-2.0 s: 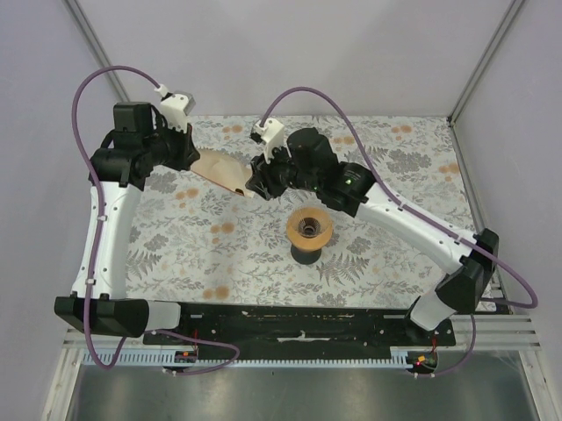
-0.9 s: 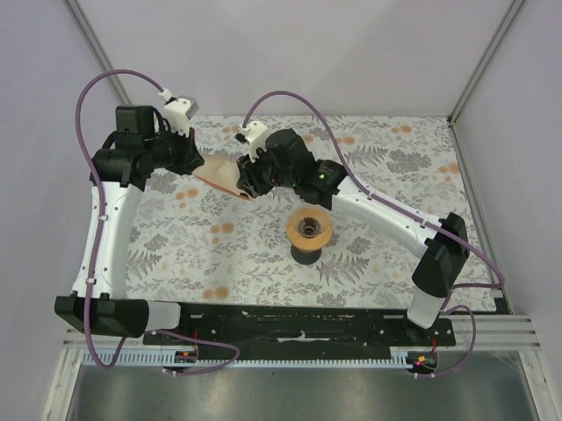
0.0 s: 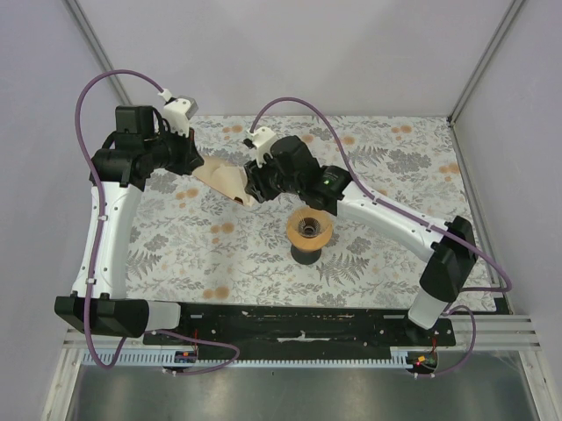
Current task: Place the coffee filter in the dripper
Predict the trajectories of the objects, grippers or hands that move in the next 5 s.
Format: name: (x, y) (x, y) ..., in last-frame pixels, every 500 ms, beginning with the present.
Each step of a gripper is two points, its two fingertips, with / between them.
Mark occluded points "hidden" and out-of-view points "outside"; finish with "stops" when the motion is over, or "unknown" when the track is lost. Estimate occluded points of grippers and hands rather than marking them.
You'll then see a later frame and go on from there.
orange coffee filter box: (225, 180) (225, 180) (225, 180) (225, 180) (229, 187) (230, 194) (230, 199) stops
white paper coffee filter: (232, 178) (233, 179) (232, 178) (232, 177) (256, 179) (278, 185) (296, 193) (286, 204) (281, 205) (269, 189) (243, 172)
robot's left gripper: (203, 161)/(203, 161) (203, 161)/(203, 161) (203, 161)/(203, 161) (203, 161)/(203, 161) (207, 169)/(207, 169) (206, 182)/(214, 184) (202, 162)/(222, 169) (241, 169)/(253, 192) (267, 201)/(269, 213) (266, 202)/(266, 202) (234, 170)/(234, 170)
robot's right gripper: (246, 190)/(255, 182) (256, 188)/(266, 179) (242, 190)/(251, 182) (239, 177)/(239, 177) (265, 183)/(265, 183) (293, 189)/(293, 189) (308, 196)/(308, 196) (300, 207)/(300, 207) (292, 205)/(292, 205) (284, 195)/(287, 179) (289, 182)/(306, 155)

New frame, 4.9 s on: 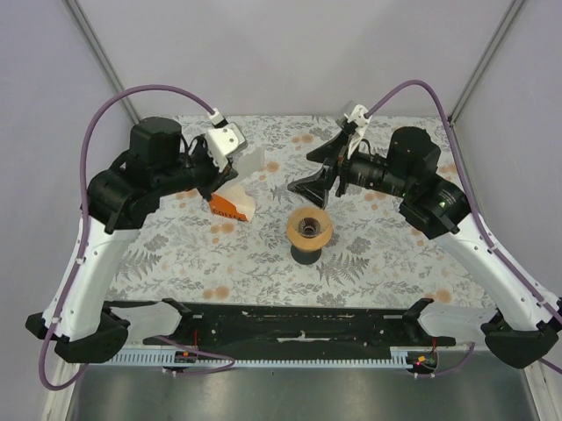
white paper coffee filter: (245, 168) (223, 213) (228, 232) (236, 236) (238, 233) (241, 225) (243, 220) (242, 226) (243, 220) (247, 211) (263, 190)
robot's left gripper: (238, 173)/(238, 173) (212, 205)/(212, 205) (223, 229)/(223, 229) (229, 232)/(229, 232) (232, 225)/(232, 225) (233, 222)/(233, 222) (233, 216)/(233, 216) (234, 217)/(234, 217) (235, 217)/(235, 217) (235, 215)/(235, 215) (234, 193)/(224, 210)
robot's right gripper: (289, 183)/(306, 155) (281, 198)/(291, 168) (249, 203)/(254, 171) (231, 212)/(233, 184) (230, 217)/(231, 209) (235, 210)/(235, 210) (243, 200)/(243, 200) (240, 216)/(238, 212) (243, 200)/(243, 197) (236, 209)/(236, 209) (259, 180)/(259, 180)

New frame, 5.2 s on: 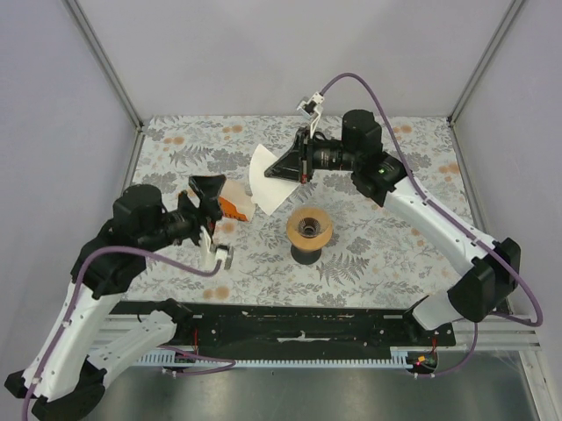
white paper coffee filter: (270, 180) (290, 177) (298, 187) (295, 190) (292, 185) (284, 182) (280, 179) (279, 176) (281, 178) (282, 181) hidden
robot's left gripper: (226, 178)/(221, 202) (244, 196)/(249, 211) (270, 210)/(271, 215) (272, 209)/(273, 209) (267, 191)/(272, 213) (275, 195)/(275, 195) (269, 196)/(269, 196) (270, 192)/(270, 192) (273, 194)/(273, 194) (274, 196)/(274, 196) (246, 167)/(255, 198)
robot's right gripper: (266, 173)/(266, 173) (291, 168)/(291, 168) (295, 181)/(295, 181) (294, 183)/(294, 183) (293, 177)/(293, 177) (283, 179)/(283, 179) (298, 182)/(311, 154) (289, 222)/(296, 193) (285, 201)/(296, 183) (285, 187)/(285, 187) (303, 187)/(303, 187)

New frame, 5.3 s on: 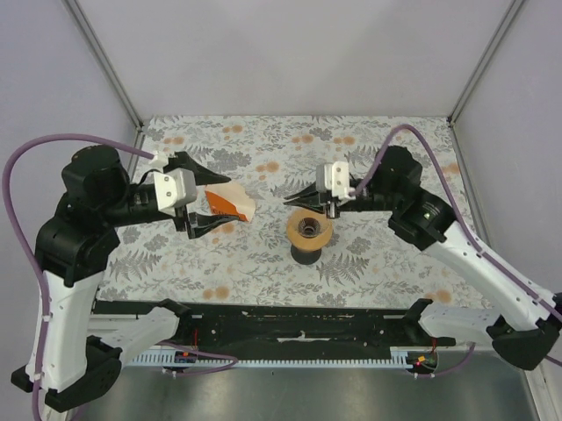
white paper coffee filter: hidden (261, 216) (259, 216) (258, 216) (258, 216) (258, 216) (262, 213) (265, 211) (262, 198) (255, 182) (245, 170)
robot's left gripper: (233, 179)/(239, 213) (245, 198)/(247, 217) (257, 203)/(258, 205) (257, 198)/(257, 198) (257, 197)/(257, 197) (257, 201)/(258, 207) (263, 201)/(265, 215) (264, 216)/(264, 216) (260, 198)/(260, 198) (236, 164)/(236, 164) (236, 160)/(236, 160)
robot's right gripper: (284, 200)/(284, 200) (271, 217)/(271, 217) (269, 217)/(269, 217) (269, 217)/(269, 217) (269, 217)/(269, 217) (269, 216)/(269, 216) (270, 216)/(270, 216) (269, 216)/(269, 216) (271, 201)/(275, 179) (253, 175)/(271, 154) (235, 173)/(251, 159)

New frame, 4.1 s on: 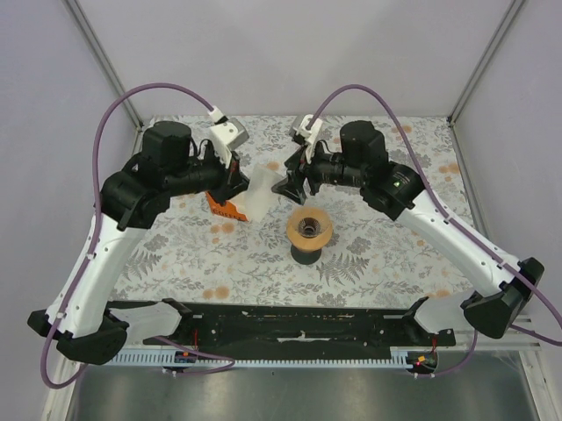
white paper coffee filter: (262, 191) (252, 179) (243, 166) (240, 165) (236, 159) (241, 163) (240, 158) (236, 158) (235, 156) (236, 150) (245, 145)
robot's left gripper: (253, 184)/(253, 184) (236, 161)/(236, 161) (236, 159)/(236, 159) (235, 156)/(235, 156) (234, 154)/(234, 154) (229, 158)/(229, 158) (219, 147)/(237, 157) (224, 148)/(224, 148) (230, 149)/(230, 149) (223, 143)/(223, 143) (217, 139)/(231, 145)
robot's right gripper: (273, 188)/(284, 164) (245, 172)/(261, 155) (234, 169)/(249, 156) (239, 157)/(253, 147) (233, 160)/(243, 153) (251, 147)/(251, 147) (243, 152)/(243, 152) (241, 149)/(246, 146) (234, 140)/(244, 136) (250, 130)/(250, 130) (259, 131)/(259, 131)

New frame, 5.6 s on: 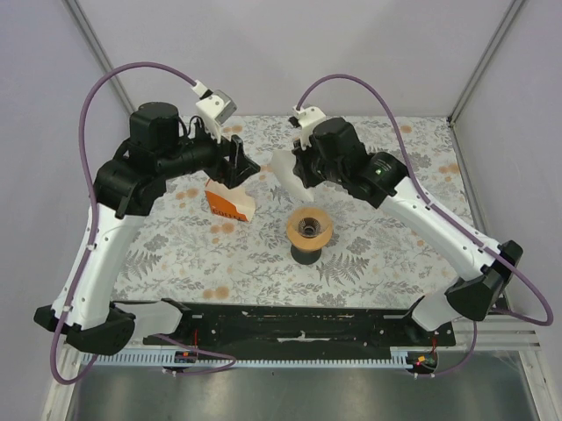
white paper coffee filter: (291, 175) (304, 199) (310, 211) (310, 212) (311, 211) (309, 211) (308, 214) (306, 216) (301, 215) stops
robot's left gripper: (240, 150)/(260, 167) (267, 179)/(284, 189) (281, 193)/(293, 199) (289, 197)/(289, 198) (289, 197)/(289, 197) (289, 197)/(289, 197) (281, 191)/(289, 194) (280, 202)/(288, 204) (281, 211)/(287, 212) stops
robot's right gripper: (296, 170)/(296, 170) (316, 206)/(316, 206) (316, 212)/(316, 212) (306, 212)/(314, 207) (303, 200)/(318, 189) (310, 212)/(310, 212) (306, 219)/(306, 219) (304, 223)/(304, 223) (300, 224)/(300, 224) (297, 215)/(297, 215) (299, 223)/(299, 223)

